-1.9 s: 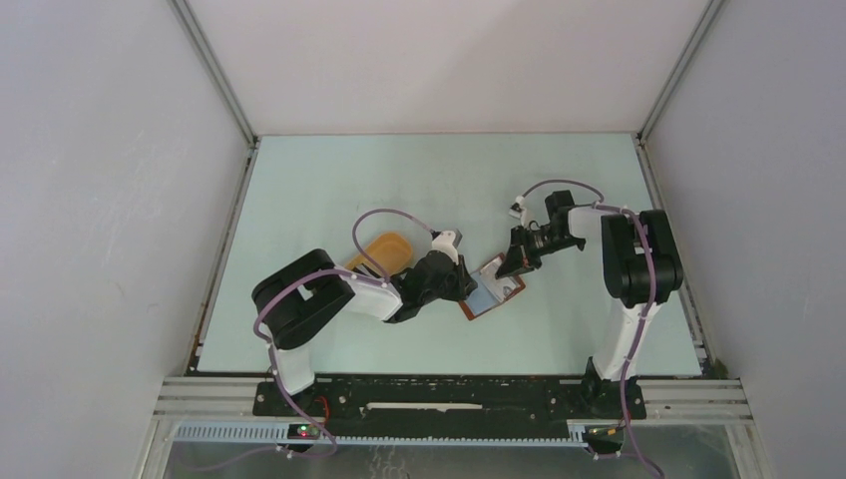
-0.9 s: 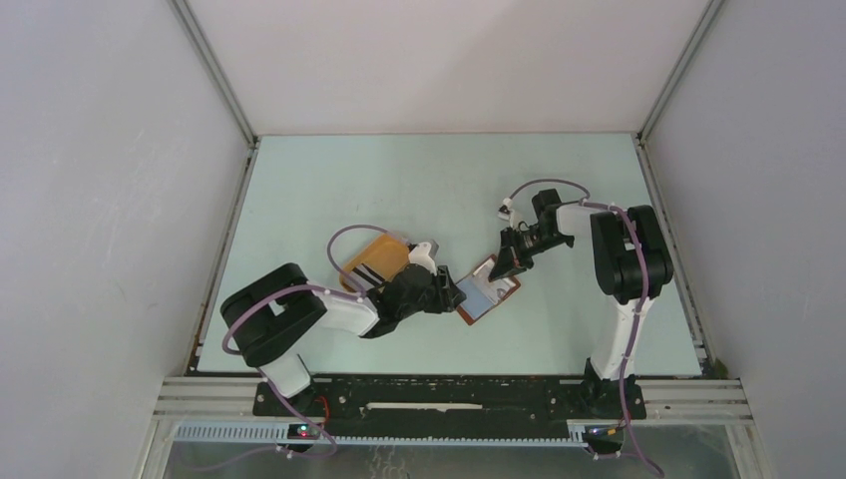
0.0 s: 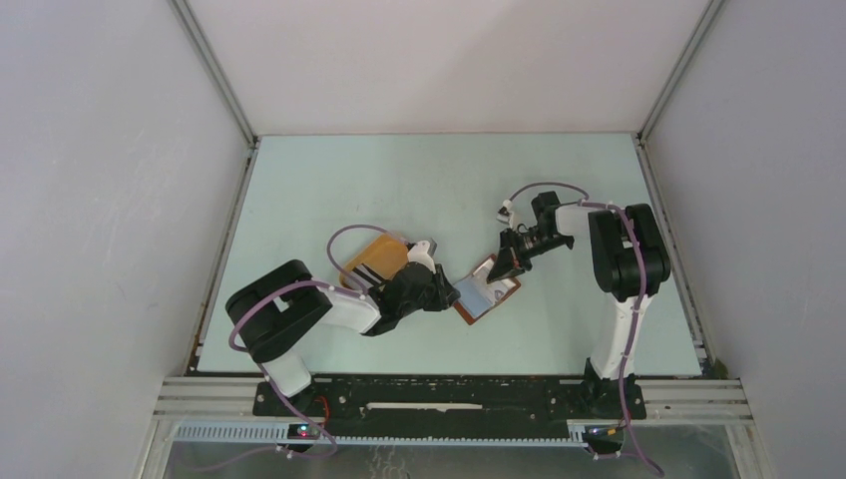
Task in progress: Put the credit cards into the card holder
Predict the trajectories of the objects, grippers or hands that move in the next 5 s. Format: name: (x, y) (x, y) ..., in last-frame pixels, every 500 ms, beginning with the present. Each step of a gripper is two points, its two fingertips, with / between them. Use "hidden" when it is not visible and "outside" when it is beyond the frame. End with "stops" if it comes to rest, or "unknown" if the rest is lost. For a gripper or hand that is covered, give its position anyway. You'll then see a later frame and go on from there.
white printed credit card: (494, 282) (494, 282) (493, 283) (493, 284) (492, 287) (489, 291) (488, 295) (487, 299) (478, 305) (470, 309) hidden
robot's left gripper: (455, 295)/(458, 294) (455, 295)/(458, 295) (456, 295)/(457, 295) (457, 296)/(458, 296) (457, 298)/(459, 298) (453, 304)/(455, 304) (454, 304)/(457, 305) (457, 304)/(459, 304) (457, 304)/(460, 305) (442, 308)/(447, 309) (412, 269)/(437, 288)
robot's right gripper: (488, 280)/(488, 280) (488, 282)/(488, 282) (486, 281)/(486, 281) (486, 280)/(486, 280) (483, 285)/(485, 285) (479, 289)/(483, 286) (475, 296)/(480, 290) (475, 298)/(482, 289) (474, 303)/(479, 294) (477, 289)/(481, 274) (479, 307)/(472, 269)

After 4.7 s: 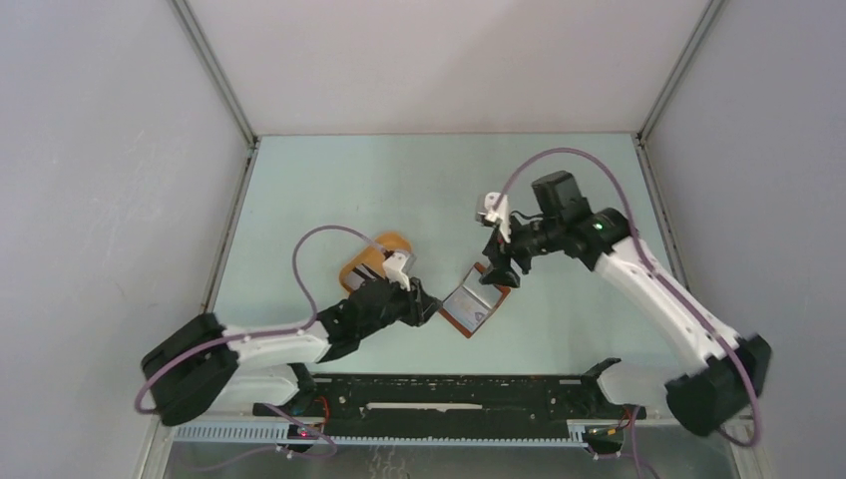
robot's left gripper: (434, 299)/(441, 301) (406, 268)/(432, 288) (429, 285)/(450, 303) (459, 258)/(473, 277) (460, 270)/(471, 289) (473, 275)/(477, 283) (464, 286)/(464, 286) (437, 293)/(437, 293) (430, 282)/(430, 281) (417, 291)/(432, 285) (428, 286)/(449, 297)
robot's right gripper: (480, 281)/(483, 255) (479, 325)/(472, 292) (484, 299)/(485, 295) (498, 283)/(498, 282) (496, 284)/(496, 284) (496, 284)/(496, 284) (496, 284)/(496, 284) (477, 290)/(477, 289) (479, 281)/(482, 278) (471, 281)/(476, 281) (466, 278)/(472, 281)

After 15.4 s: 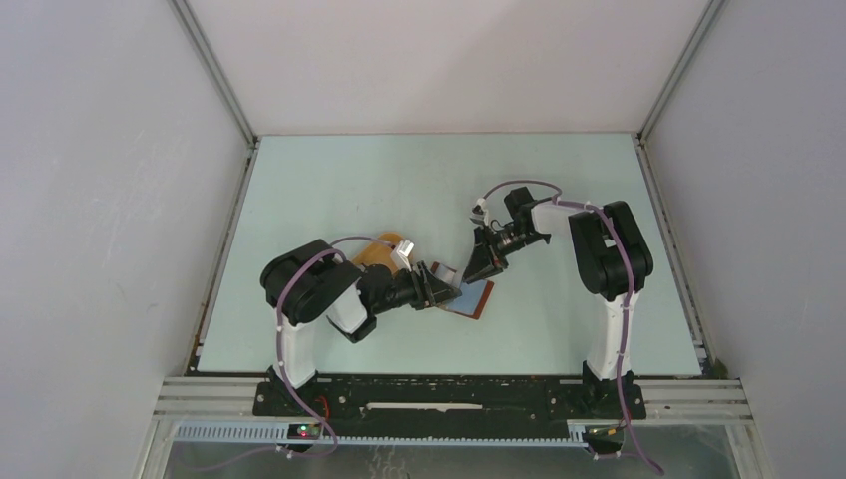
robot's left gripper: (452, 294)/(461, 292) (452, 294)/(461, 292) (450, 295)/(460, 292) (448, 297)/(459, 294) (435, 294)/(445, 292) (423, 292)/(435, 292) (409, 269)/(427, 276) (392, 260)/(419, 273) (393, 272)/(417, 280) (362, 273)/(384, 271) (328, 271)/(353, 258)
robot's right gripper: (463, 279)/(466, 281) (465, 282)/(467, 283) (463, 281)/(466, 283) (456, 283)/(459, 285) (464, 283)/(465, 283) (467, 283)/(468, 283) (475, 279)/(477, 278) (482, 262)/(484, 260) (465, 264)/(466, 258) (449, 273)/(455, 244) (394, 247)/(402, 235)

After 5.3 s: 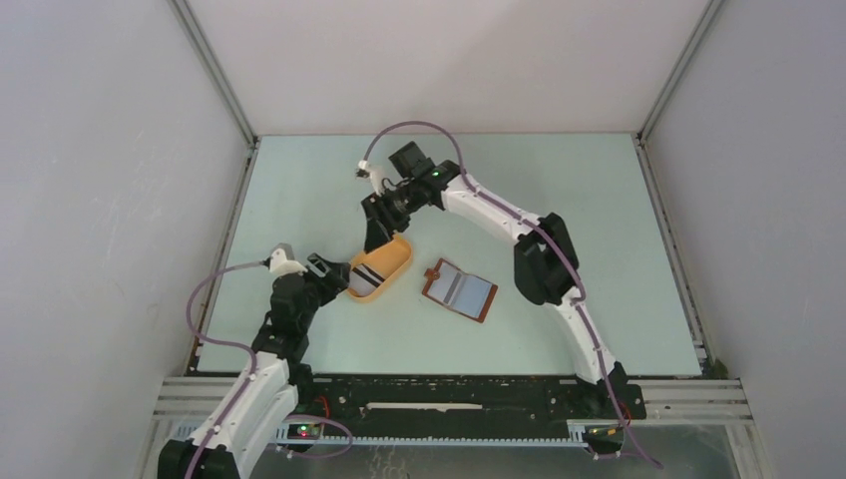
grey card with black stripe: (364, 281) (364, 281) (366, 282) (368, 284) (368, 285) (370, 287) (370, 287) (370, 285) (371, 280) (374, 275) (379, 269)
robot's left gripper: (328, 277)/(346, 265) (338, 281)/(349, 274) (345, 288)/(350, 284) stops
robot's right gripper: (366, 252)/(375, 243) (364, 271)/(375, 265) (362, 275)/(375, 269) (359, 278)/(372, 273) (358, 278)/(371, 275) (352, 290)/(364, 290) (359, 288)/(369, 287) (363, 283)/(372, 283) (373, 282)/(374, 282) (377, 279)/(377, 279) (384, 271)/(384, 271)

